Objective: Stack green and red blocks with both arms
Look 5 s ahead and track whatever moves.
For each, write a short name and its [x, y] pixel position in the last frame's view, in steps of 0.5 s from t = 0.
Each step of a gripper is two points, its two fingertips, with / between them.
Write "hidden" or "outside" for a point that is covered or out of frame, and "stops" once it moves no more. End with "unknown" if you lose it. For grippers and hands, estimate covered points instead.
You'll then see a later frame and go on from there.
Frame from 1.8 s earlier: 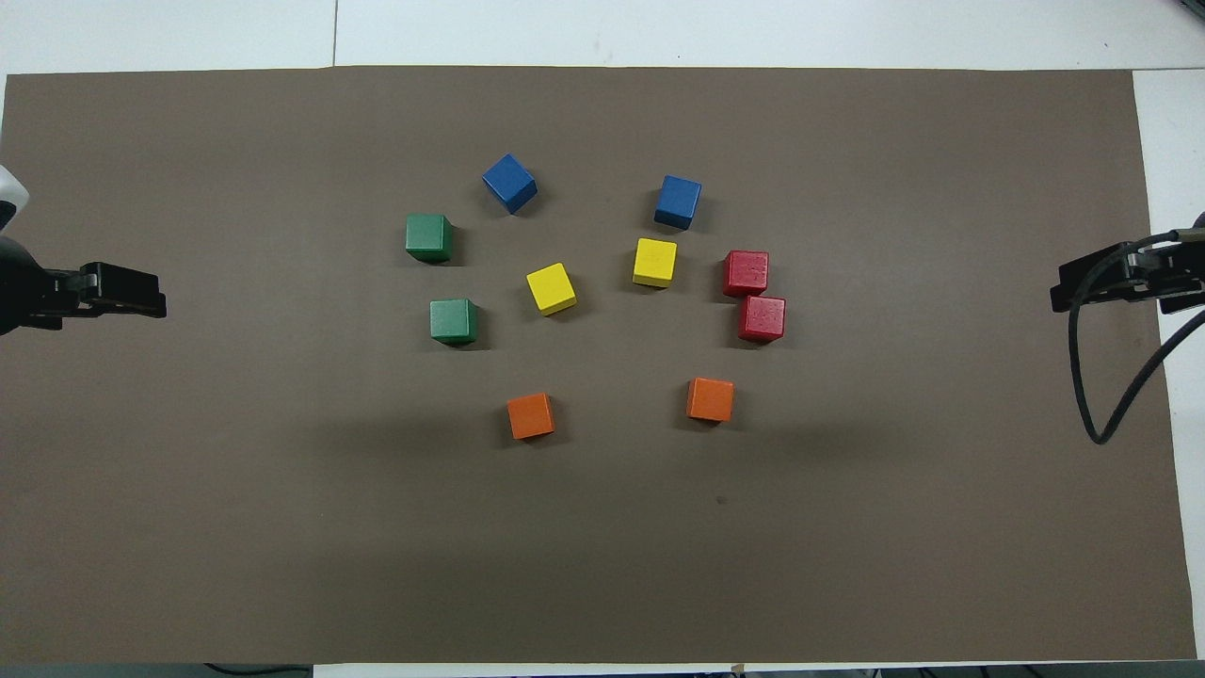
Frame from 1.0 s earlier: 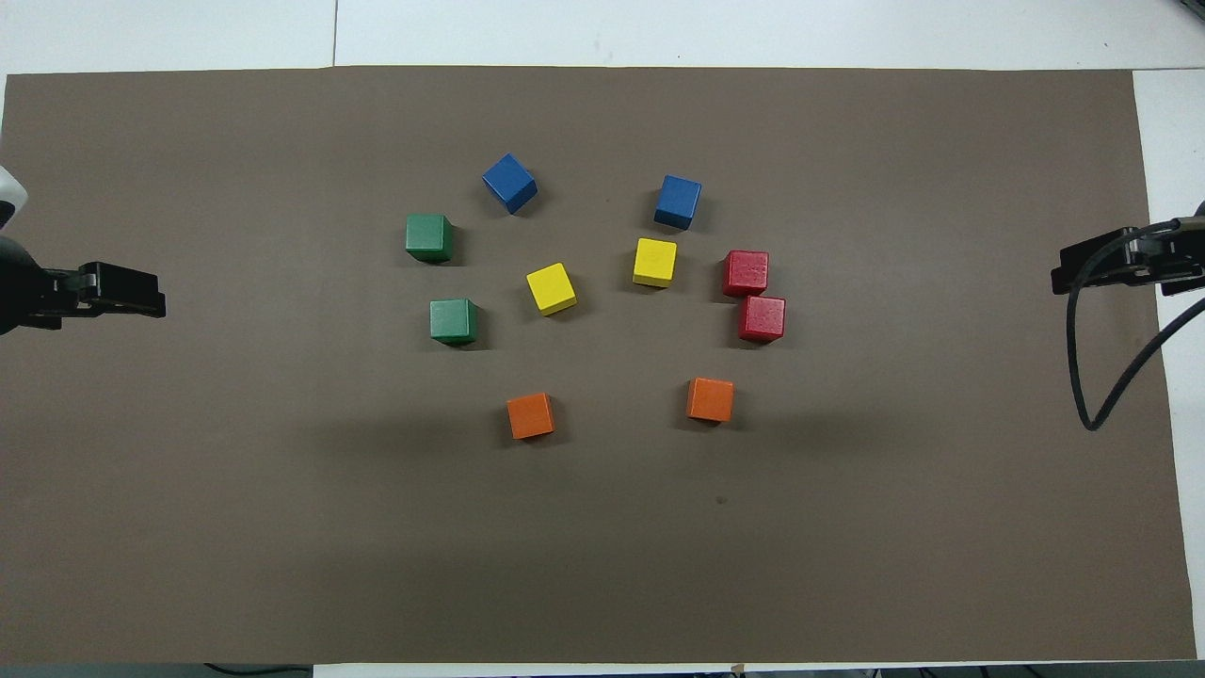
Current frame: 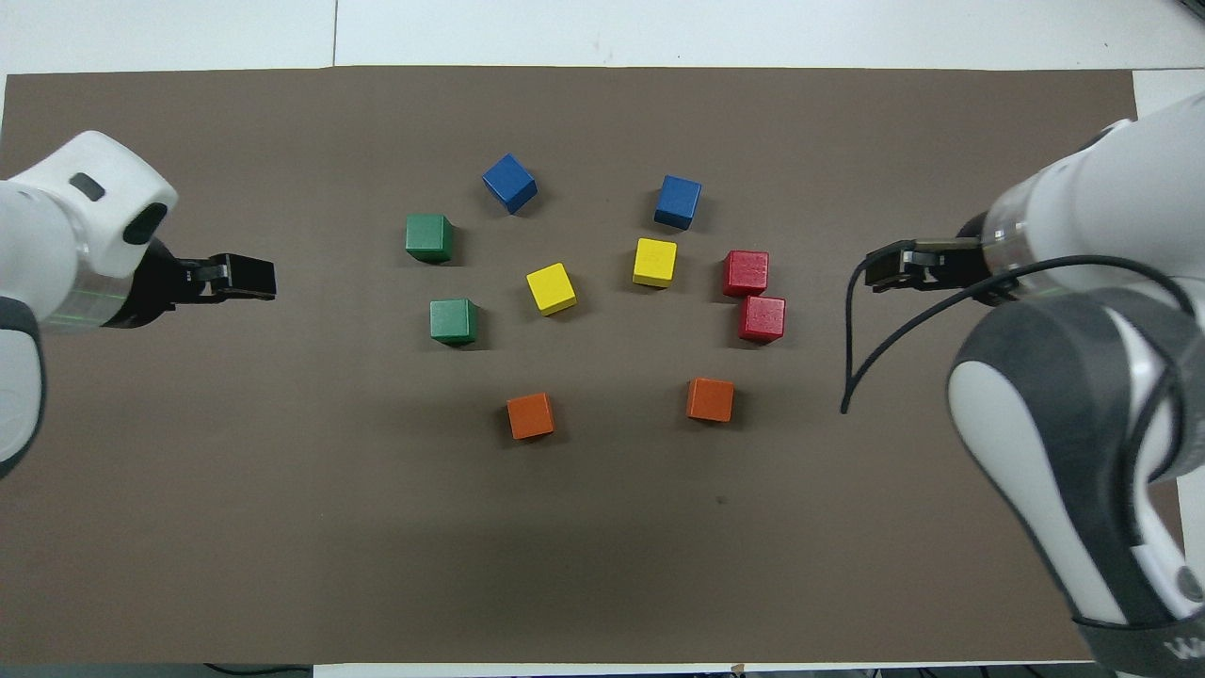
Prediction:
green block: [452, 320] [452, 320] [452, 320] [452, 320] [452, 320] [453, 322] [392, 308] [240, 295] [140, 321] stops
red block: [761, 318] [761, 318] [761, 318] [761, 318] [761, 318] [761, 318] [776, 307] [840, 278] [919, 277] [928, 295] [930, 310]
robot's left gripper: [247, 284]/[154, 296] [366, 282]/[287, 290] [424, 282]/[353, 286] [469, 295]/[403, 298] [474, 297]/[409, 303] [476, 307]/[424, 311] [451, 295]/[414, 299] [243, 274]/[202, 279] [151, 312]/[112, 314] [167, 313]/[129, 315] [168, 310]/[125, 311]
robot's right gripper: [992, 284]/[898, 278] [878, 291]/[800, 281] [825, 291]/[755, 275] [815, 297]/[748, 282] [802, 313]/[736, 300] [799, 324]/[734, 312] [786, 319]/[748, 311] [875, 264]/[835, 263] [948, 268]/[909, 270] [950, 297]/[912, 299] [951, 310]/[913, 311]

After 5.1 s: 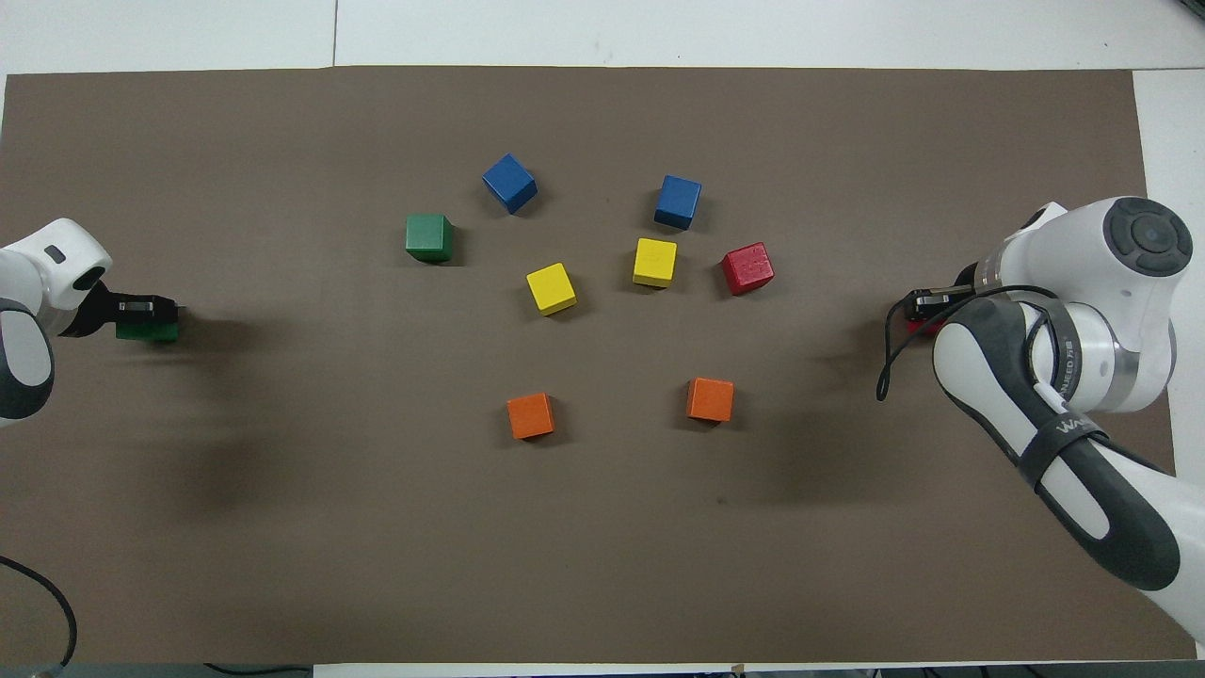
green block: [427, 235] [427, 235] [427, 235] [427, 235] [427, 235] [427, 235] [437, 239] [436, 235] [330, 226] [174, 237] [136, 270]
red block: [746, 267] [746, 267] [746, 267] [746, 267] [746, 267] [746, 267] [762, 267] [811, 261] [920, 259] [972, 282] [958, 293]
robot's left gripper: [170, 310]/[121, 311] [169, 297]/[102, 298] [245, 204]/[170, 210] [417, 205]/[347, 217] [439, 200]/[375, 213] [444, 213]/[381, 223] [449, 219]/[392, 228] [461, 226]/[425, 232] [332, 191]/[292, 199] [153, 245]/[111, 239] [135, 275]/[95, 267]
robot's right gripper: [951, 310]/[913, 311] [967, 298]/[901, 302] [880, 271]/[808, 266] [792, 273]/[723, 267] [784, 262]/[718, 268] [779, 261]/[714, 269] [769, 261]/[729, 267] [842, 244]/[802, 247] [961, 259]/[919, 259] [1002, 274]/[961, 274] [982, 284]/[941, 285]

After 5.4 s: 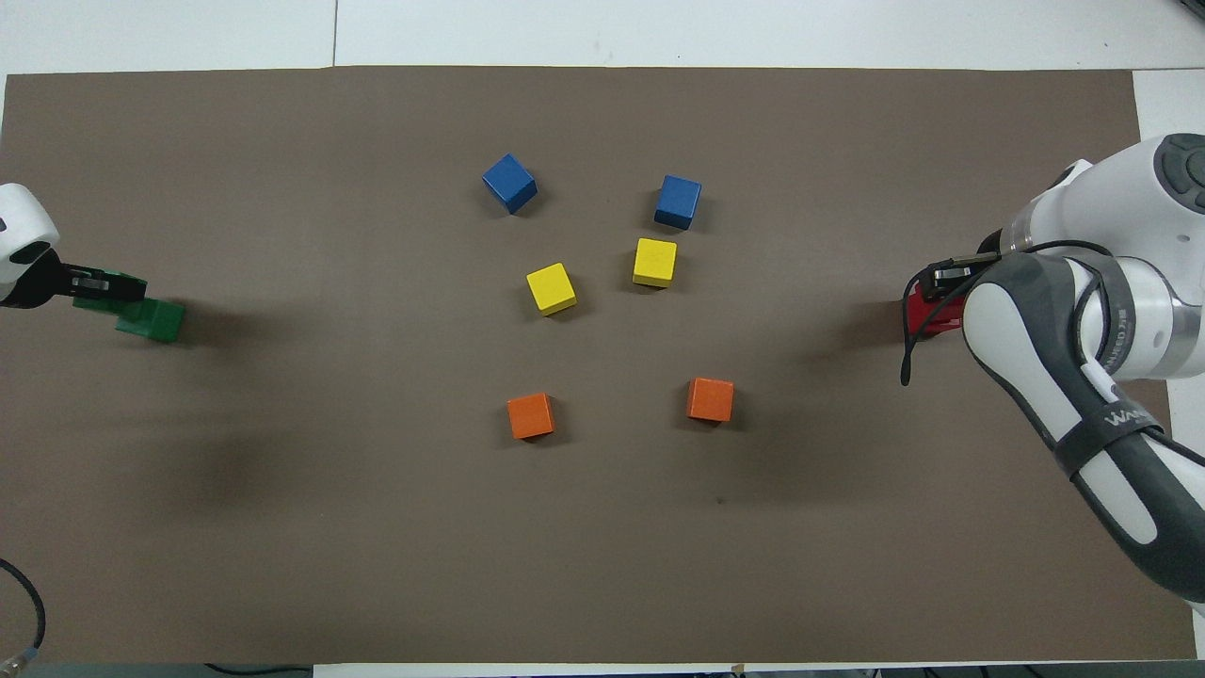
robot's left gripper: [133, 287]/[94, 281] [142, 296]/[104, 291] [144, 296]/[106, 291] [153, 298]/[93, 290] [123, 274]/[52, 263] [79, 257]/outside [92, 286]/[2, 298] [127, 291]/[38, 308] [139, 287]/[48, 302] [124, 286]/[27, 298] [113, 284]/[14, 297]
robot's right gripper: [970, 288]/[929, 291] [970, 294]/[929, 296] [973, 294]/[932, 296] [974, 288]/[933, 290] [973, 293]/[932, 295] [974, 297]/[933, 299] [974, 297]/[933, 299] [987, 293]/[927, 296] [994, 292]/[923, 296] [996, 288]/[925, 292] [1021, 272]/[939, 276]

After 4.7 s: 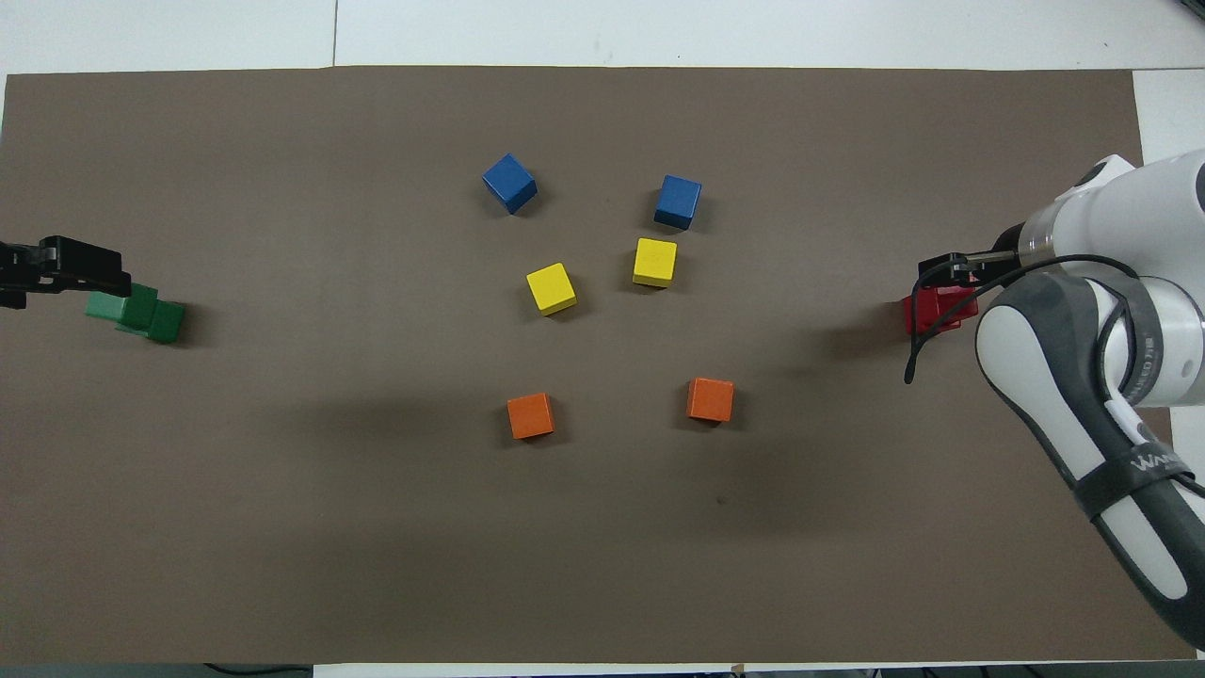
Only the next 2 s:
robot's right gripper: [1001, 277]/[928, 280] [1053, 293]/[963, 297] [1126, 304]/[1022, 308] [1133, 287]/[1029, 290] [1131, 288]/[1028, 291]

